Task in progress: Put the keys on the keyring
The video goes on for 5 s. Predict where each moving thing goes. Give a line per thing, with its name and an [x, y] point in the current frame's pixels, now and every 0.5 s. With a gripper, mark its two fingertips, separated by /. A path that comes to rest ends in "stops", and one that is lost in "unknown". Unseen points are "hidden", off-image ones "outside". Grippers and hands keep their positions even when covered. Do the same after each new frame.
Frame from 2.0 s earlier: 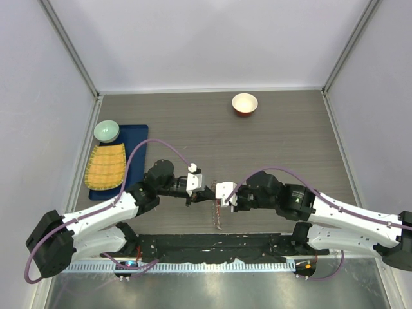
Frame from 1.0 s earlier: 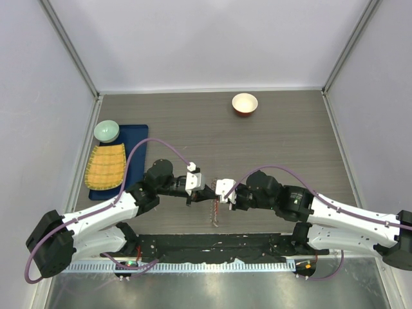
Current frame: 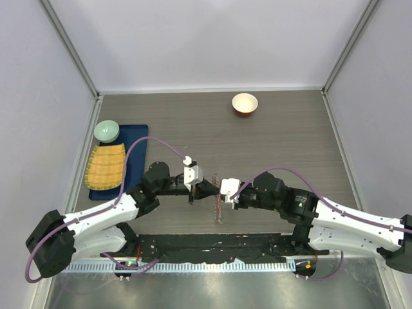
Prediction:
red holder with metal keyrings: [218, 198] [214, 189] [213, 191] [223, 186] [213, 183] [203, 180] [197, 181] [197, 182] [199, 183] [207, 185] [209, 184]
small key: [221, 197] [220, 196] [221, 189] [227, 179] [243, 177] [243, 175] [241, 165] [240, 163] hidden hidden hidden
robot's left gripper: [220, 191]/[220, 191] [216, 181]/[216, 181] [213, 180]/[213, 180] [223, 177]/[223, 177] [218, 175]/[218, 175] [202, 171]/[202, 171] [197, 174]/[197, 174] [197, 176]/[197, 176] [199, 176]/[199, 176] [206, 177]/[206, 177] [208, 176]/[208, 176]
robot's right gripper: [221, 193]/[221, 193] [219, 194]/[219, 193] [222, 184]/[222, 184] [235, 177]/[235, 176] [251, 171]/[251, 171] [246, 168]/[246, 168] [236, 157]/[237, 156] [232, 156]/[240, 151] [222, 167]/[226, 160] [211, 177]/[212, 169] [210, 179]/[210, 174]

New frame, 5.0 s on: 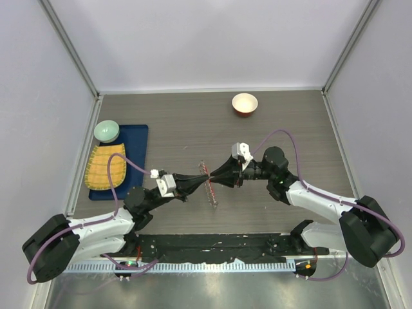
red holder with metal keyrings: [209, 184] [209, 186] [210, 187] [209, 183] [208, 175] [212, 180] [213, 190] [209, 191] [212, 194] [214, 196] [209, 199]
robot's left gripper: [208, 176]/[208, 176] [209, 176]/[209, 176] [211, 177]/[211, 177] [211, 177]/[211, 177] [202, 174]/[205, 181] [185, 173]/[192, 182] [180, 175]/[188, 184] [184, 176]/[192, 185] [190, 176]/[197, 187] [199, 188]/[202, 195] [202, 186]/[205, 194]
robot's right gripper: [210, 180]/[210, 174] [210, 181]/[210, 176] [210, 179]/[210, 177] [210, 180]/[210, 179] [209, 175]/[209, 175] [215, 172]/[215, 171] [218, 180]/[218, 180] [214, 183]/[214, 183] [210, 181]/[210, 181] [211, 184]/[211, 184] [210, 186]/[210, 186]

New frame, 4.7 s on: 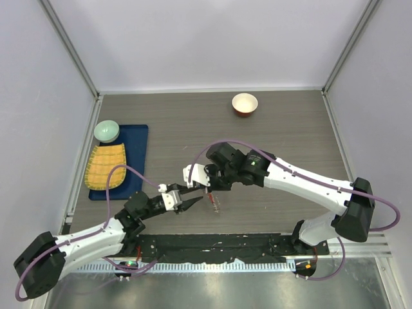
red holder with metal keyrings: [212, 198] [207, 200] [207, 201] [207, 197] [207, 193] [206, 190] [204, 189] [202, 190] [200, 192] stops
robot's left gripper: [200, 188]/[203, 196] [203, 185]/[206, 192] [205, 184]/[207, 189] [208, 184]/[209, 188] [209, 185]/[209, 185] [204, 185]/[204, 185] [204, 183]/[204, 183] [199, 183]/[199, 183] stops
robot's right gripper: [211, 186]/[211, 186] [210, 186]/[210, 186] [210, 186]/[210, 186] [210, 186]/[210, 186] [211, 186]/[211, 185] [217, 179]/[220, 166] [224, 163]/[236, 153] [233, 155]/[244, 152] [233, 155]/[238, 153] [234, 157]/[237, 156] [236, 157]/[236, 157]

